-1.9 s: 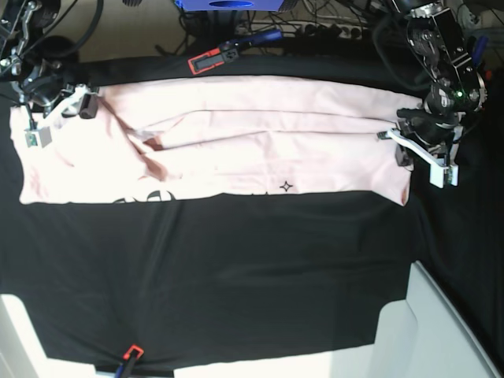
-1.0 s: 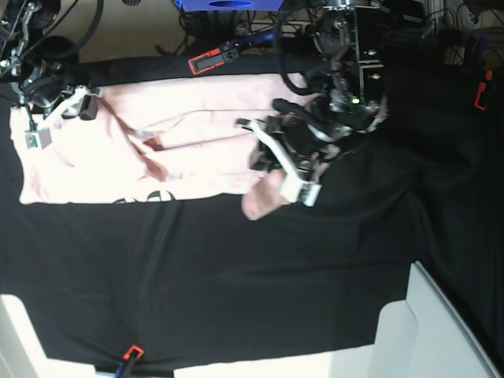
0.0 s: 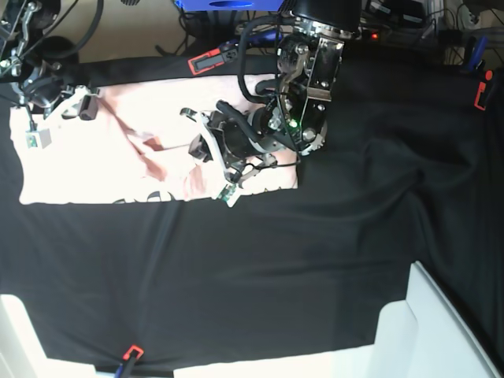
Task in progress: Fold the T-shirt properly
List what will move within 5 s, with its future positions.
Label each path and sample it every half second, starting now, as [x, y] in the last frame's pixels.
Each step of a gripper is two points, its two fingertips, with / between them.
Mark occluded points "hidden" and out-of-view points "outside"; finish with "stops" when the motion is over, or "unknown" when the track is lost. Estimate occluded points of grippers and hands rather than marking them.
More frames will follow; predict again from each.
robot's left gripper: [198, 146]/[195, 144] [200, 147]/[195, 144] [175, 166]/[155, 149] [392, 145]/[391, 145] [465, 89]/[464, 89] [471, 83]/[471, 83] [470, 83]/[470, 83] [470, 84]/[469, 84] [470, 84]/[470, 83] [471, 83]/[470, 83] [466, 76]/[466, 76]
robot's right gripper: [94, 113]/[78, 112] [94, 113]/[78, 112] [97, 113]/[81, 112] [144, 125]/[128, 136] [232, 113]/[214, 143] [244, 136]/[225, 164] [232, 141]/[222, 155] [233, 141]/[223, 155] [227, 141]/[226, 142] [219, 127]/[218, 127] [179, 113]/[178, 114]

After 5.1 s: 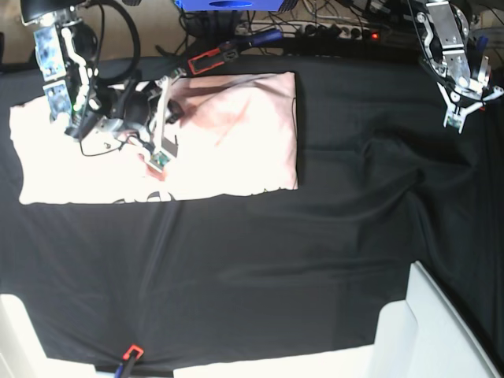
robot's right gripper: [178, 110]/[177, 111] [156, 100]/[155, 100] [159, 79]/[159, 79] [153, 90]/[152, 91] [138, 98]/[120, 102] [186, 152]/[168, 163] [190, 171]/[174, 182] [197, 173]/[181, 183] [188, 182]/[188, 183] [176, 197]/[175, 197] [163, 201]/[163, 201]

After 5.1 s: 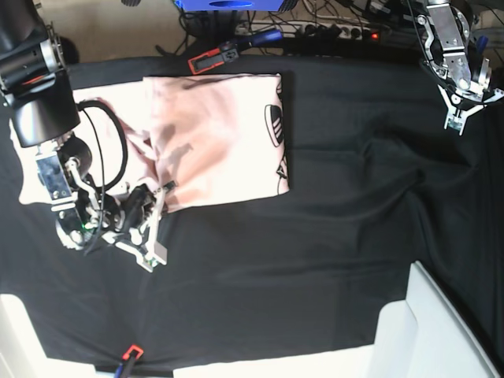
pink printed T-shirt: [153, 142] [153, 142] [153, 142] [153, 142] [153, 142] [153, 142] [153, 142] [154, 142] [149, 142] [126, 143] [133, 145]
robot's left gripper: [468, 81]/[467, 80] [467, 88]/[467, 88] [464, 92]/[463, 92] [465, 91]/[464, 90] [465, 90]/[465, 90] [465, 89]/[464, 89] [465, 89]/[464, 89] [458, 79]/[457, 78] stops
robot's right gripper: [162, 204]/[161, 205] [159, 205]/[140, 215] [32, 209]/[2, 205] [27, 166]/[5, 155] [16, 152]/outside [39, 158]/[20, 145] [63, 157]/[40, 149] [64, 146]/[48, 140] [55, 141]/[52, 140] [19, 152]/[16, 152] [45, 176]/[41, 175]

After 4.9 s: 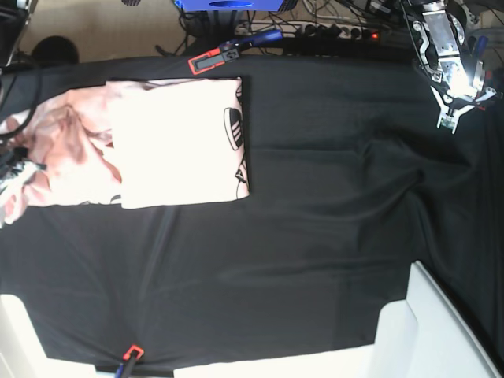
pink printed T-shirt: [128, 146] [153, 144] [168, 143] [176, 142] [179, 142] stops
robot's right gripper: [34, 173]/[30, 172] [95, 169]/[90, 169] [159, 153]/[154, 153] [197, 147]/[191, 147] [209, 137]/[204, 136] [286, 134]/[248, 135] [202, 113]/[167, 106] [223, 84]/[187, 85] [213, 86]/[183, 90] [228, 75]/[225, 75] [250, 80]/[243, 81]

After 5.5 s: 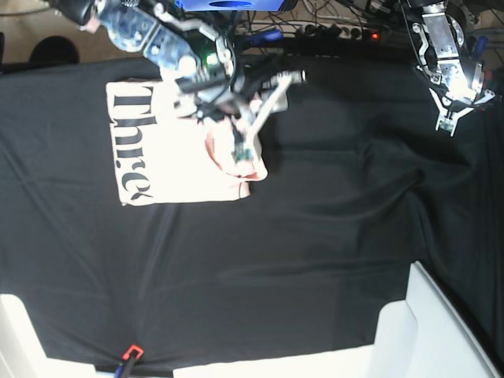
robot's left gripper: [456, 81]/[456, 81] [403, 129]/[390, 129] [339, 170]/[326, 169] [342, 192]/[330, 192] [431, 150]/[418, 152] [449, 126]/[435, 127] stops
robot's right gripper: [272, 101]/[243, 107] [230, 142]/[201, 144] [215, 137]/[186, 139] [188, 150]/[160, 149] [238, 155]/[214, 161] [260, 172]/[241, 184] [262, 166]/[240, 181] [248, 177]/[242, 181] [248, 183]/[246, 184] [253, 196]/[251, 198] [275, 187]/[248, 205]

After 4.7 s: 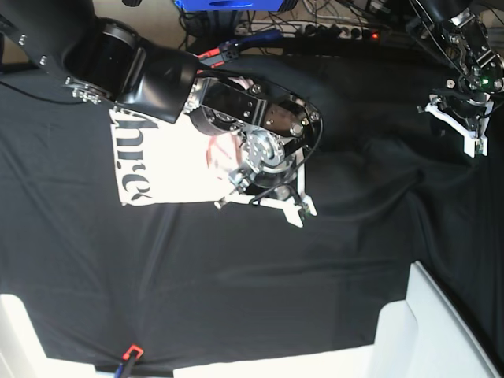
pink printed T-shirt: [186, 140] [184, 141] [184, 141] [184, 141] [182, 141] [176, 140] [171, 140] [206, 150] [254, 170] [230, 189] [206, 191]
robot's left gripper: [447, 127]/[433, 128] [434, 127]/[420, 127] [354, 162]/[332, 159] [296, 163]/[263, 150] [250, 144]/[223, 139] [223, 146]/[193, 134] [204, 130]/[199, 127] [231, 161]/[227, 158] [288, 180]/[284, 175] [260, 211]/[259, 204] [225, 215]/[224, 208]
robot's right gripper: [256, 195]/[250, 198] [247, 237]/[212, 246] [159, 200]/[125, 198] [138, 189]/[105, 186] [139, 181]/[106, 178] [139, 179]/[106, 176] [139, 179]/[106, 176] [126, 178]/[94, 173] [119, 180]/[87, 174] [120, 182]/[88, 175] [103, 184]/[72, 175]

